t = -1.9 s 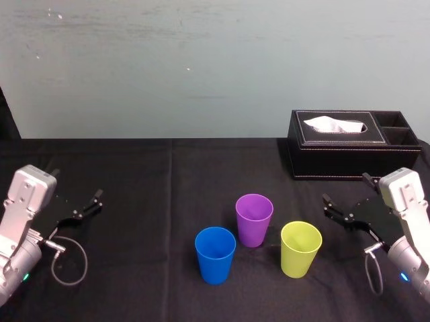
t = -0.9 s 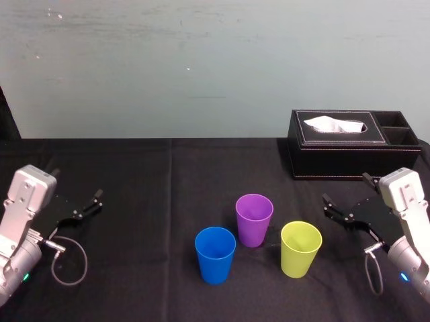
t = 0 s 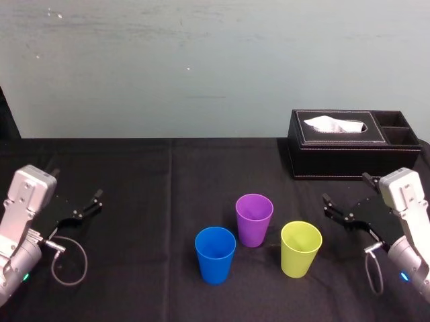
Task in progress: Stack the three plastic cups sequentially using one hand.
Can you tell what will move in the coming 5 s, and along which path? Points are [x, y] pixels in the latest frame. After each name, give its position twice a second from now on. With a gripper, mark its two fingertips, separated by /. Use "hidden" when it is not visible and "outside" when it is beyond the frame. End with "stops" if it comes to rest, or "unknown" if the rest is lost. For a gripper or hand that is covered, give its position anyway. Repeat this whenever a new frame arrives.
robot's right gripper: [326, 193]/[363, 175] [337, 194]/[377, 176] [340, 248]/[377, 230] [320, 281]/[355, 259] [297, 270]/[331, 250] [290, 263]/[323, 243] [277, 256]/[311, 236] [273, 249]/[306, 231] [273, 249]/[307, 231] [274, 249]/[304, 232] [277, 246]/[302, 233]

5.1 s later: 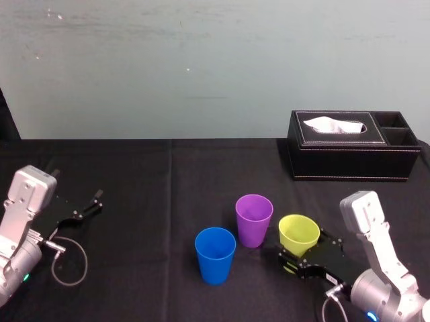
lime green plastic cup: [297, 243] [290, 201] [274, 186] [264, 180] [259, 181] [258, 186] [257, 190] [257, 193] [254, 215] stops
robot's right gripper: [277, 242]/[301, 229] [266, 199]/[292, 185] [248, 182]/[272, 169] [242, 179]/[265, 167] [237, 181]/[261, 169] [238, 186]/[261, 174] [237, 190]/[260, 178] [236, 191]/[261, 177] [234, 193]/[264, 176] [242, 180]/[275, 162] [254, 217]/[285, 196]

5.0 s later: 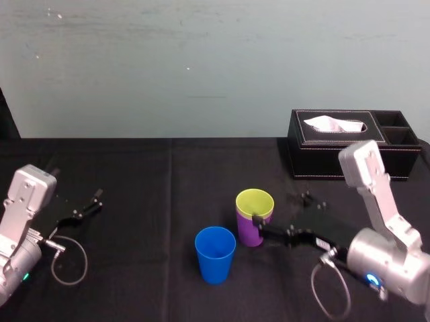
robot's right gripper: [254, 217]/[285, 196] [258, 276]/[289, 253] [239, 280]/[270, 257] [219, 272]/[248, 248] [210, 275]/[239, 250] [206, 269]/[235, 245] [200, 269]/[228, 244] [196, 268]/[225, 243] [196, 267]/[225, 242] [199, 264]/[222, 245] [200, 263]/[221, 245]

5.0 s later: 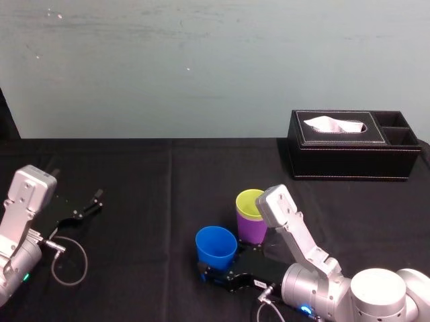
blue plastic cup: [216, 254] [231, 226] [246, 198] [256, 182] [258, 183] [258, 187] [256, 194] [255, 211] stops
robot's right gripper: [200, 263]/[221, 245] [211, 228]/[232, 213] [227, 192]/[249, 177] [242, 185]/[264, 172] [245, 185]/[266, 173] [242, 194]/[263, 182] [240, 196]/[262, 183] [237, 199]/[267, 181] [246, 177]/[278, 160] [291, 169]/[330, 159] [297, 198]/[335, 192]

